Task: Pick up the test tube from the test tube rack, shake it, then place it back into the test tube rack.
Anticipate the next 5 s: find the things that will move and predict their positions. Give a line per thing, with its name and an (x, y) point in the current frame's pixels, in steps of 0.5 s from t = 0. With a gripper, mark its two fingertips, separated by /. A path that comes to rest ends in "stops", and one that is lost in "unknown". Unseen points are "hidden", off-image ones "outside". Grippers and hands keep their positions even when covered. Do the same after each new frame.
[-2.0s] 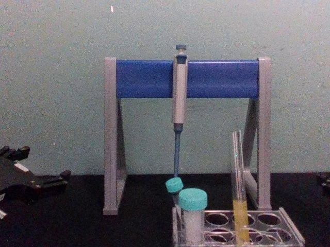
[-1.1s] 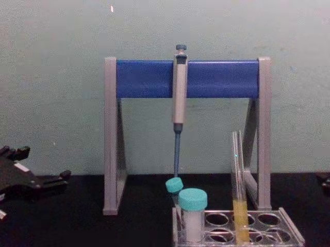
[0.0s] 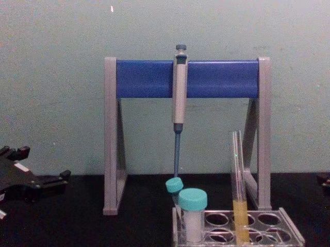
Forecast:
robot's right gripper: (320, 176)/outside (320, 176)/outside (320, 176)/outside (320, 176)/outside (314, 173)/outside (288, 175)/(325, 156) (256, 177)/(287, 160) (230, 180)/(259, 165) (216, 177)/(244, 166) (216, 176)/(244, 165) (221, 173)/(238, 166)

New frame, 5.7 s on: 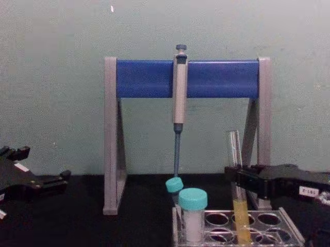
glass test tube with yellow liquid: (239, 195) (240, 185) (241, 145) (238, 112) (245, 107) (254, 116) (233, 123) (238, 118) (256, 121) (259, 132) (238, 133)
robot's right gripper: (228, 171)/(235, 169) (230, 163)/(236, 161) (235, 130)/(242, 127) (229, 83)/(236, 80) (232, 84)/(239, 81) (259, 96)/(266, 93) (223, 98)/(230, 95) (229, 94)/(237, 92) (249, 96)/(256, 94) (259, 111)/(266, 109) (221, 106)/(229, 104)

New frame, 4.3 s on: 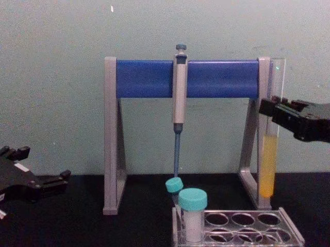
glass test tube with yellow liquid: (272, 128) (239, 138) (237, 127) (244, 126) (258, 133) (252, 134) (229, 128) (246, 121) (249, 121) (250, 132) (252, 143)
robot's right gripper: (264, 103)/(272, 101) (235, 112)/(243, 110) (220, 102)/(227, 100) (238, 99)/(245, 97) (264, 102)/(271, 100) (240, 111)/(248, 109) (220, 103)/(227, 101) (242, 98)/(249, 96) (243, 95)/(250, 93) (246, 93)/(253, 91) (251, 123)/(258, 120)

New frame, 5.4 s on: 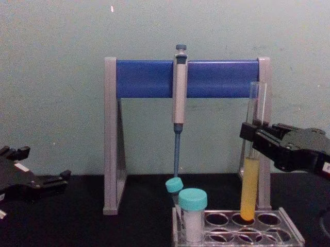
glass test tube with yellow liquid: (253, 151) (251, 167) (249, 182) (248, 192) (246, 196) (241, 196) stops
robot's right gripper: (246, 128)/(254, 124) (244, 142)/(252, 138) (243, 158)/(251, 154) (240, 173)/(248, 169) (239, 176)/(247, 172) (234, 177)/(249, 170) (226, 181)/(256, 167) (225, 182)/(258, 166) (260, 178)/(295, 163) (307, 184)/outside (304, 219)/outside

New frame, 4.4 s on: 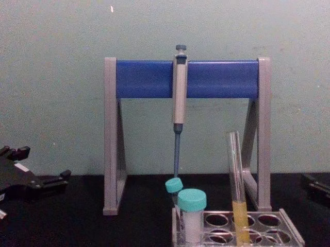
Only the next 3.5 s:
robot's right gripper: (304, 178)/outside (304, 215)/outside (302, 225)/outside stops

